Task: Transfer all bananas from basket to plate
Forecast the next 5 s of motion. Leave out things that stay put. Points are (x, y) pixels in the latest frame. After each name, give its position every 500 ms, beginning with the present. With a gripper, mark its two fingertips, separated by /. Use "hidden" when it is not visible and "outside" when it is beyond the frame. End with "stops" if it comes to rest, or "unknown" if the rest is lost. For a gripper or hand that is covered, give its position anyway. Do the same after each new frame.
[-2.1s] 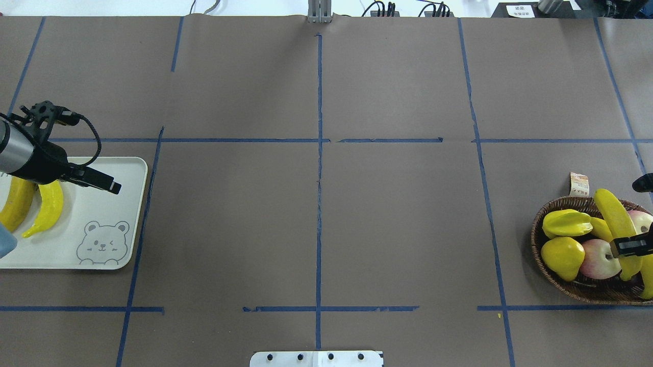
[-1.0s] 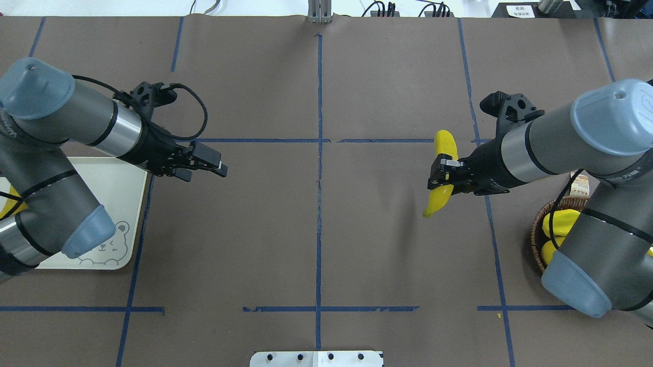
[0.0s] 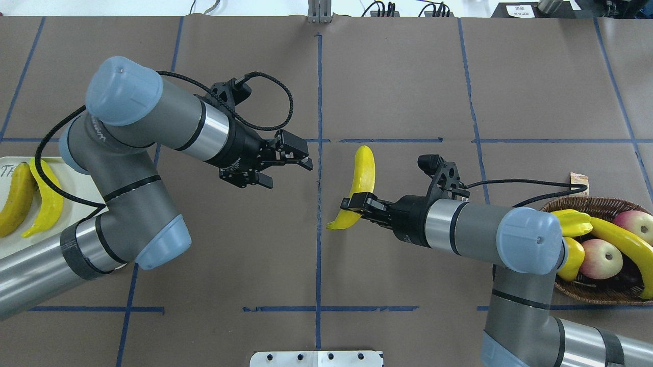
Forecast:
smaller yellow banana: (358, 189) (352, 195) (346, 200) (339, 206) (339, 208) (334, 206) (314, 198) (293, 190) (268, 183) (210, 190) (141, 213)
robot's left gripper: (273, 184)/(310, 167) (312, 182)/(348, 161) (325, 188)/(361, 168) (338, 188)/(364, 172) (344, 186)/(360, 176) (345, 186)/(359, 178) (344, 186)/(356, 179) (333, 182)/(345, 175) (273, 157)/(284, 150) (213, 167)/(227, 162) (144, 195)/(160, 193)
robot's right gripper: (342, 204)/(354, 211) (325, 215)/(337, 221) (322, 216)/(335, 223) (322, 214)/(334, 221) (322, 214)/(335, 221) (322, 214)/(334, 221) (318, 211)/(343, 224) (325, 207)/(356, 223) (370, 188)/(407, 209) (427, 184)/(470, 198) (486, 188)/(536, 191)

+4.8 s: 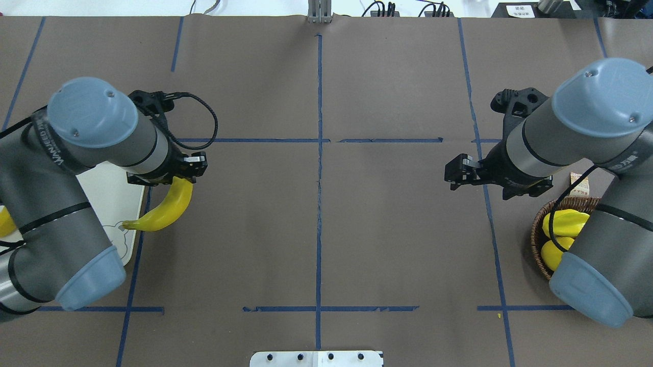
smaller yellow banana: (168, 207) (113, 217) (101, 202) (88, 200) (76, 198) (66, 196) stops
robot's left gripper: (174, 184)/(188, 181) (124, 190)/(139, 187) (99, 177)/(112, 169) (64, 179)/(76, 173) (57, 175)/(68, 168) (43, 179)/(73, 159) (35, 171)/(72, 151) (25, 165)/(72, 159) (79, 177)/(123, 179) (106, 188)/(150, 190) (111, 188)/(154, 189)
robot's right gripper: (459, 187)/(506, 194) (512, 188)/(563, 189) (518, 188)/(569, 188) (517, 187)/(568, 188) (515, 187)/(567, 187) (515, 187)/(566, 187) (518, 185)/(569, 186) (564, 192)/(616, 188) (623, 214)/outside (638, 229)/outside (642, 241)/outside

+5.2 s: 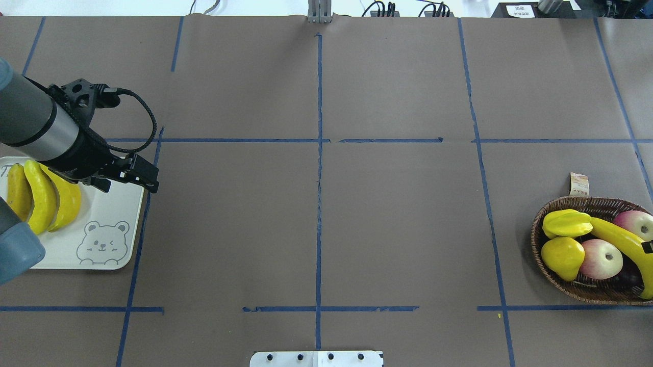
larger yellow banana: (630, 250) (630, 250) (629, 248) (628, 245) (631, 215) (624, 184) (578, 166) (494, 164) (394, 178) (360, 196) (335, 209)
robot's left gripper: (112, 187)/(156, 188) (113, 187)/(157, 187) (114, 188)/(158, 189) (115, 189)/(159, 190) (116, 190)/(160, 191) (134, 195)/(177, 195) (178, 206)/(223, 205) (228, 209)/(270, 208) (275, 193)/(314, 178) (306, 179)/(341, 154) (314, 176)/(347, 150)
robot's right gripper: (642, 251)/outside (633, 269)/outside (633, 270)/outside (632, 267)/(648, 262) (641, 241)/outside (625, 205)/(639, 204) (548, 179)/(561, 181) (455, 176)/(469, 181) (381, 197)/(395, 203) (338, 221)/(354, 226) (322, 232)/(337, 237)

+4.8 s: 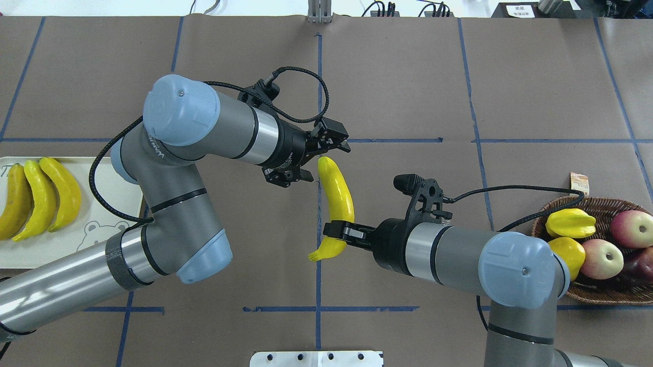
larger yellow banana: (337, 208) (333, 209) (330, 211) (330, 212) (330, 212) (331, 211) (331, 211) (328, 209) (302, 204) (246, 199) (173, 186)
robot's left gripper: (313, 176)/(347, 149) (315, 178)/(347, 153) (320, 182)/(347, 161) (322, 182)/(345, 165) (323, 181)/(342, 168) (324, 181)/(341, 168) (326, 180)/(340, 169) (325, 178)/(338, 168) (299, 170)/(312, 161) (247, 169)/(262, 161) (161, 156)/(177, 148)
robot's right gripper: (325, 229)/(341, 234) (321, 232)/(336, 237) (317, 232)/(333, 236) (318, 231)/(334, 236) (319, 230)/(334, 235) (319, 229)/(335, 233) (320, 227)/(335, 232) (315, 216)/(349, 228) (337, 208)/(375, 222) (391, 191)/(434, 206) (448, 175)/(495, 183)

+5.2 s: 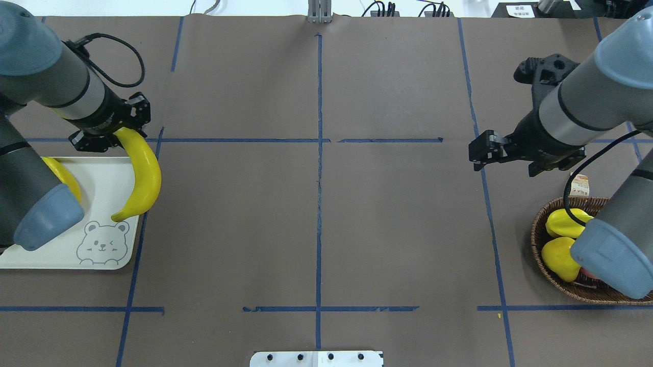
larger yellow banana: (143, 174) (116, 176) (105, 178) (83, 171) (84, 177) stops
robot's left gripper: (131, 147)/(147, 137) (92, 153)/(103, 140) (75, 153)/(85, 140) (60, 154)/(68, 141) (50, 163)/(65, 143) (46, 181)/(72, 151) (16, 175)/(52, 156) outside outside outside outside
robot's right gripper: (474, 168)/(524, 173) (552, 156)/(604, 153) (587, 156)/(639, 150) (588, 155)/(640, 149) (588, 155)/(640, 148) (590, 155)/(642, 149) (629, 161)/outside outside outside outside outside

